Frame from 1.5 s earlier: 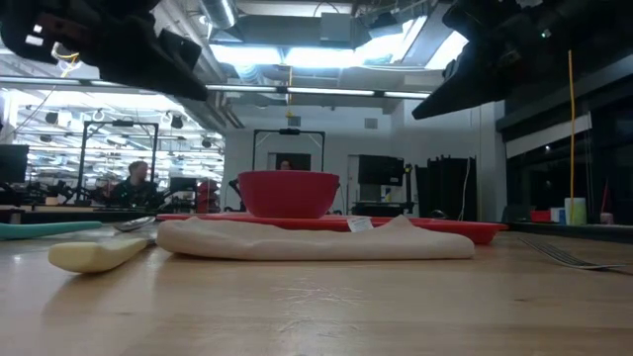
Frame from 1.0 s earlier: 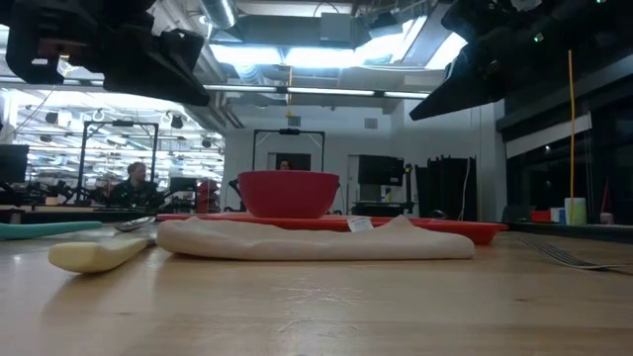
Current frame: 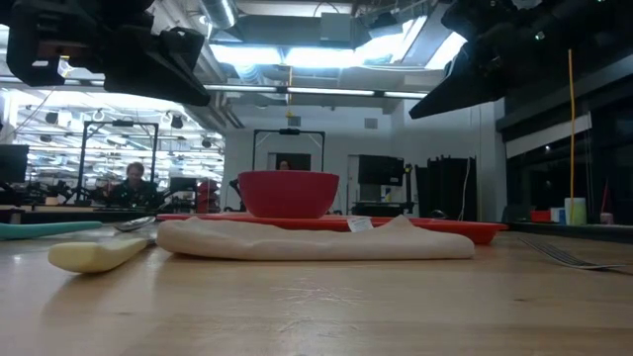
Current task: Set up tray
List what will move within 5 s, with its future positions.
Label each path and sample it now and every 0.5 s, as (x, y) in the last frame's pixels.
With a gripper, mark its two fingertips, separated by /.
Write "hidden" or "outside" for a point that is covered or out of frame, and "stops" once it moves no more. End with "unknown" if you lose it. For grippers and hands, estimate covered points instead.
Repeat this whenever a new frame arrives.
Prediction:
robot's right gripper: (411, 114)/(410, 115) (428, 130)/(425, 130) (477, 149)/(471, 147) (504, 147)/(493, 143) (511, 218)/(471, 195) (471, 249)/(437, 216) (478, 247)/(440, 217) (503, 259)/(464, 232) (483, 252)/(446, 226) (480, 255)/(441, 229) (465, 276)/(430, 248)

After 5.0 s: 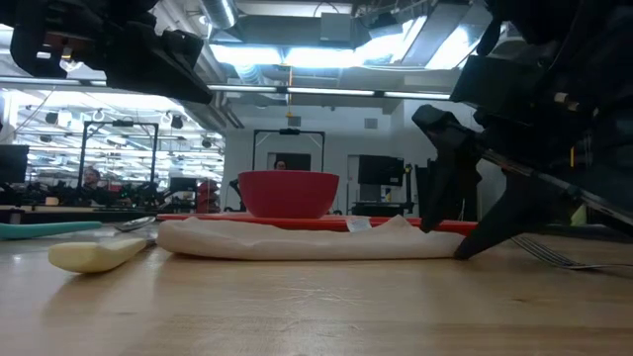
beige folded cloth napkin: (315, 240) (314, 240) (313, 240) (321, 239) (342, 238) (347, 234) (372, 227) (379, 227) (381, 228) (384, 222) (398, 196)
robot's left gripper: (209, 98)/(208, 98) (209, 97)/(209, 97) (209, 97)/(209, 97) (209, 97)/(209, 97) (210, 95)/(209, 95) (210, 95)/(209, 95) (210, 95)/(209, 95) (210, 95)/(209, 95) (224, 69)/(224, 69) (220, 62)/(220, 62) (225, 51)/(224, 51)
robot's right gripper: (465, 276)/(430, 248) (472, 285)/(438, 261) (457, 279)/(443, 270) (453, 276)/(451, 274) (459, 236)/(457, 234) (449, 203)/(446, 202) (446, 171)/(444, 170) (467, 180)/(465, 179) (468, 180)/(465, 179) (464, 180)/(461, 179) (440, 126)/(438, 126)

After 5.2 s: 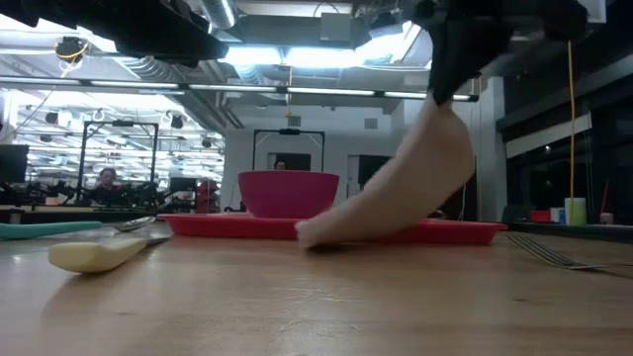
beige folded cloth napkin: (404, 185) (404, 171) (405, 157) (408, 156) (411, 160) (415, 164) (418, 176) (419, 192) (417, 197) (414, 202) (408, 213)
robot's right gripper: (434, 103)/(432, 102) (423, 76)/(422, 76) (420, 94)/(420, 93) (422, 97)/(422, 96) (414, 97)/(414, 96) (415, 112)/(415, 112) (413, 125)/(414, 124) (418, 161)/(418, 160) (414, 163)/(414, 163) (412, 184)/(412, 184) (403, 185)/(401, 187)

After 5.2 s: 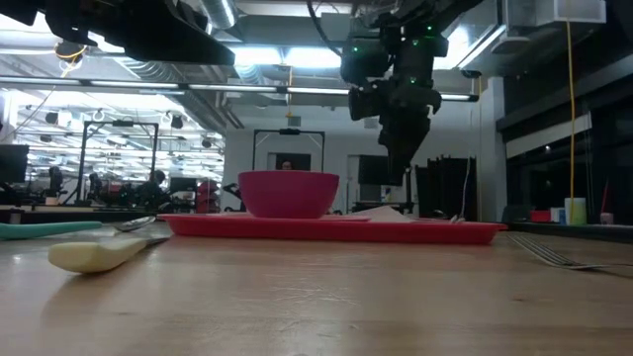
robot's right gripper: (394, 179)/(392, 182) (372, 149)/(371, 150) (369, 120)/(369, 120) (374, 130)/(374, 130) (375, 131)/(375, 131) (379, 140)/(379, 140) (384, 144)/(384, 144) (382, 143)/(382, 143) (376, 179)/(376, 179) (383, 206)/(383, 206) (384, 207)/(384, 207)

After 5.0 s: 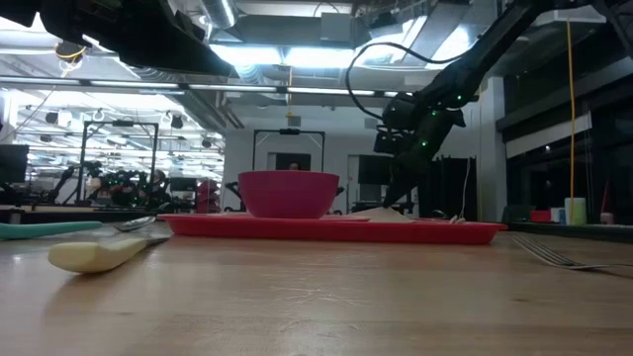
robot's left gripper: (228, 70)/(228, 70) (228, 70)/(228, 70) (228, 70)/(228, 70) (228, 70)/(228, 70) (228, 70)/(228, 70) (228, 70)/(228, 70) (228, 70)/(228, 70) (228, 70)/(228, 70) (228, 66)/(228, 66) (189, 51)/(188, 51) (156, 46)/(156, 46)
robot's right gripper: (384, 207)/(384, 207) (391, 222)/(391, 222) (403, 227)/(403, 227) (408, 222)/(408, 222) (398, 178)/(398, 178) (391, 118)/(391, 118) (394, 135)/(394, 135) (396, 119)/(397, 119) (391, 122)/(391, 122) (388, 133)/(388, 133) (377, 115)/(377, 116)

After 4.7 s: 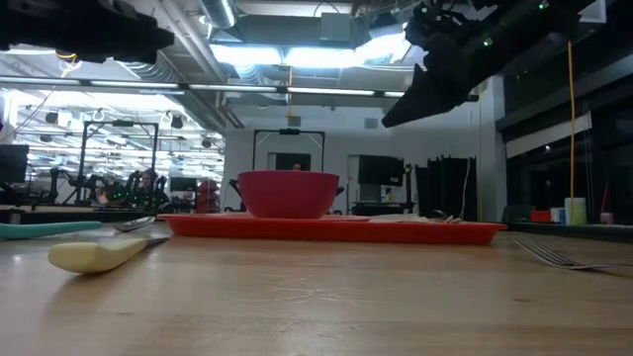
robot's left gripper: (171, 39)/(171, 39) (150, 44)/(150, 44) (155, 41)/(154, 41) (154, 44)/(154, 44) stops
robot's right gripper: (383, 124)/(383, 124) (373, 110)/(374, 110) (432, 109)/(432, 109) (570, 58)/(570, 59) outside outside outside outside outside outside outside

